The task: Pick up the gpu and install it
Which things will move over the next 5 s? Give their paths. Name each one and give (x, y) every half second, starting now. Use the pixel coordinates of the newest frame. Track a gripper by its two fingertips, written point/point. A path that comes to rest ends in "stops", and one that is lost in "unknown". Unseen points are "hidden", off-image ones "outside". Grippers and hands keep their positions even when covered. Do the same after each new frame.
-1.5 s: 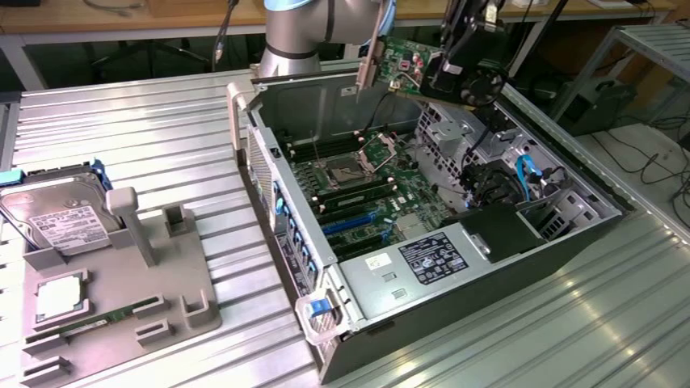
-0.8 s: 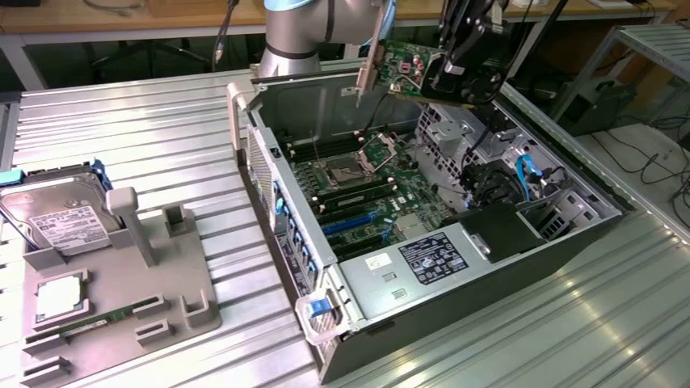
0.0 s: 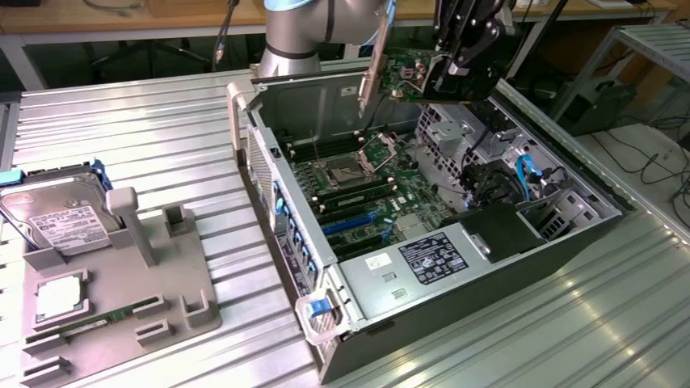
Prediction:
graphics card: (432, 73) (432, 75) (431, 76) (431, 77) (430, 79) (430, 80) (430, 81) (430, 82) (430, 82) (427, 85) (424, 88)
gripper: (438, 80)/(444, 88) (438, 80)/(445, 89) (438, 80)/(445, 89) (438, 81)/(446, 90) (437, 81)/(446, 90) (436, 83)/(445, 92) (436, 84)/(445, 93) (436, 85)/(445, 94) (435, 86)/(445, 94) (433, 89)/(443, 98) (430, 93)/(439, 101)

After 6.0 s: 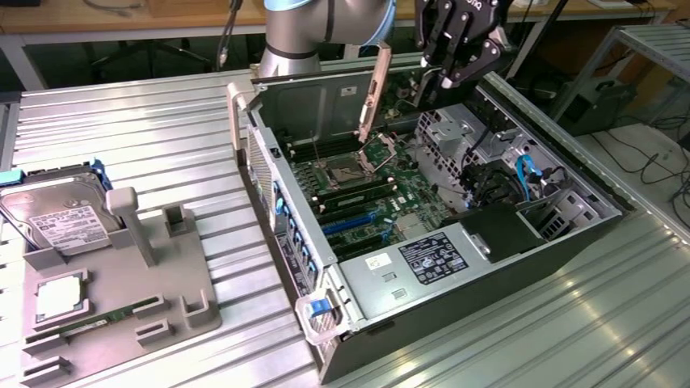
graphics card: (422, 89) (417, 98) (412, 107) (409, 113) (407, 120) (404, 126) (400, 132) (392, 139) (382, 146) (373, 153) (372, 161)
gripper: (425, 91)/(434, 99) (417, 98)/(426, 107) (413, 110)/(421, 118) (411, 114)/(419, 123) (411, 122)/(418, 131) (409, 128)/(416, 137) (406, 134)/(412, 142) (397, 139)/(404, 148) (388, 145)/(394, 154) (376, 153)/(382, 161) (374, 158)/(380, 166)

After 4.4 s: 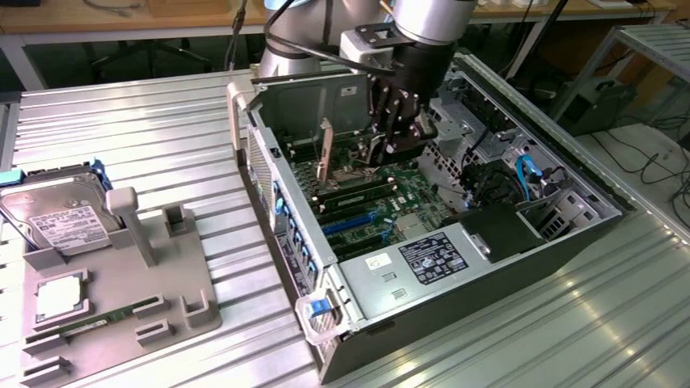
graphics card: (373, 152) (372, 159) (371, 167) (371, 174) (370, 181) (366, 187) (362, 192) (358, 198) (354, 204) stops
gripper: (377, 152)/(383, 160) (374, 157)/(380, 165) (375, 164)/(380, 173) (373, 172)/(379, 181) (373, 179)/(378, 188) (365, 185)/(371, 194) (361, 191)/(366, 200) (360, 199)/(365, 208) (357, 202)/(362, 212) stops

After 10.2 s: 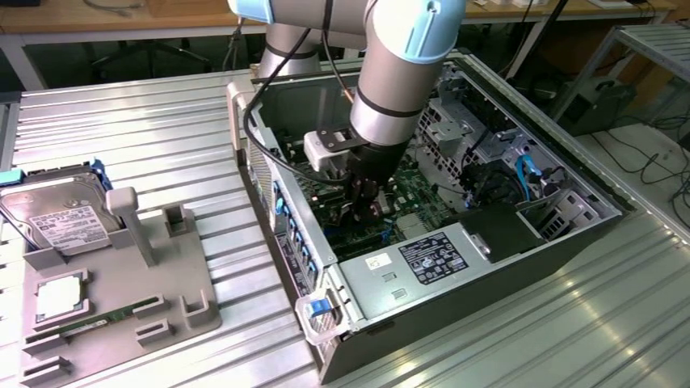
gripper: (348, 214)/(353, 223) (348, 214)/(353, 223) (346, 216)/(351, 225) (346, 216)/(351, 225) (345, 215)/(352, 227) (347, 209)/(354, 222) (350, 200)/(357, 212) (352, 193)/(360, 206) (352, 193)/(360, 206) (354, 197)/(357, 202) (356, 199)/(356, 200)

